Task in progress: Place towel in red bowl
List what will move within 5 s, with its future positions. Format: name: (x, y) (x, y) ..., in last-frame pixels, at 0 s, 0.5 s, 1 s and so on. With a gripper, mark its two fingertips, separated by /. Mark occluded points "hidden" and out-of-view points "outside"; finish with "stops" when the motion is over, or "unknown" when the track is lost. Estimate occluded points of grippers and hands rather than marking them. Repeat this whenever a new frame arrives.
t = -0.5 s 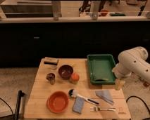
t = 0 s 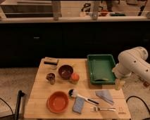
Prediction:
robot's right gripper: (117, 88)/(113, 71) (117, 88)/(113, 71) (117, 88)/(113, 71) (116, 95)/(111, 77) (115, 99)/(109, 82) (115, 103)/(109, 85) (114, 106)/(108, 88) (114, 108)/(108, 90) (114, 110)/(108, 92) (113, 108)/(108, 91) (108, 103)/(103, 87)

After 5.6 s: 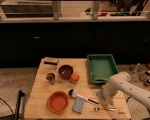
gray-blue folded towel: (105, 96) (105, 96) (104, 96) (104, 96) (103, 96) (103, 96) (102, 96) (102, 96) (101, 96) (97, 96) (94, 97)
robot's right gripper: (107, 102)/(102, 87) (106, 98)/(104, 92) (106, 96)/(105, 95) (106, 95)/(105, 94) (107, 95)/(106, 94) (106, 95)/(106, 94) (104, 95)/(104, 94) (103, 96)/(103, 95) (102, 96)/(101, 95) (100, 96)/(99, 95) (97, 96)/(97, 95)

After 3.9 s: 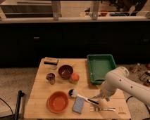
gray-blue folded towel: (101, 96) (98, 96) (95, 96) (91, 97) (88, 97) (85, 98) (82, 98) (78, 98) (75, 99) (72, 99) (68, 99)
robot's right gripper: (102, 95)/(102, 94) (100, 95)/(99, 94) (97, 96)/(97, 95) (95, 95)/(94, 95) (91, 96)/(90, 95) (88, 96)/(87, 95) (84, 96)/(83, 95) (80, 97)/(80, 96) (78, 97)/(77, 97) (74, 98)/(73, 97) (71, 98)/(70, 98)

